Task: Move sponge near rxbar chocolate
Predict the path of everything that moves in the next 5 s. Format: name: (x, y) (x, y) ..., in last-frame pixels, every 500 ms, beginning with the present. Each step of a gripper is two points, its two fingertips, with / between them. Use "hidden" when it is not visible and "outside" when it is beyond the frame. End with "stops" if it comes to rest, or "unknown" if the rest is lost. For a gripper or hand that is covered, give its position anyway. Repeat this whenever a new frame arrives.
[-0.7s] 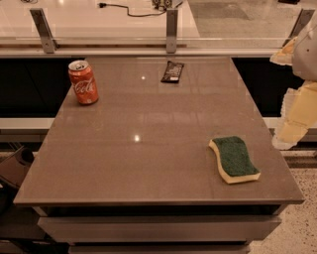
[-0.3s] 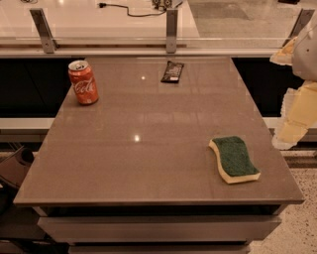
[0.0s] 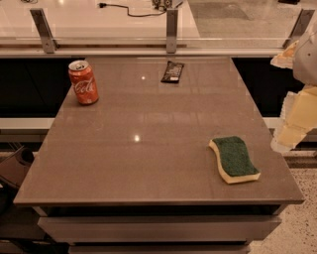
robot gripper: (277, 147)/(272, 62) (274, 161)/(278, 79) (267, 172)/(280, 97) (259, 182)/(280, 117) (256, 187)/(282, 126) (253, 191)/(283, 130) (245, 194)/(276, 134) (236, 194)/(269, 135) (227, 189)/(258, 138) (219, 182)/(247, 141) (216, 174)/(242, 139)

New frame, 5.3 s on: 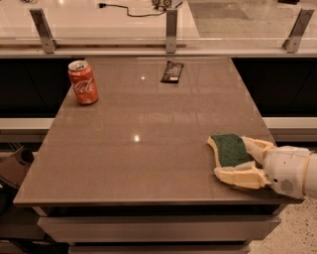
green and yellow sponge: (230, 154) (229, 148) (226, 132) (221, 100) (212, 68) (203, 53) (203, 50) (205, 55) (204, 64) (200, 71) (199, 71)
robot gripper: (217, 172)/(240, 140) (217, 166)/(239, 135) (215, 150)/(237, 120) (211, 117)/(230, 89) (204, 83)/(222, 60) (194, 66)/(212, 46) (194, 62)/(211, 45) (195, 64)/(212, 50) (194, 72)/(211, 59) (191, 79)/(208, 66) (190, 79)/(207, 66)

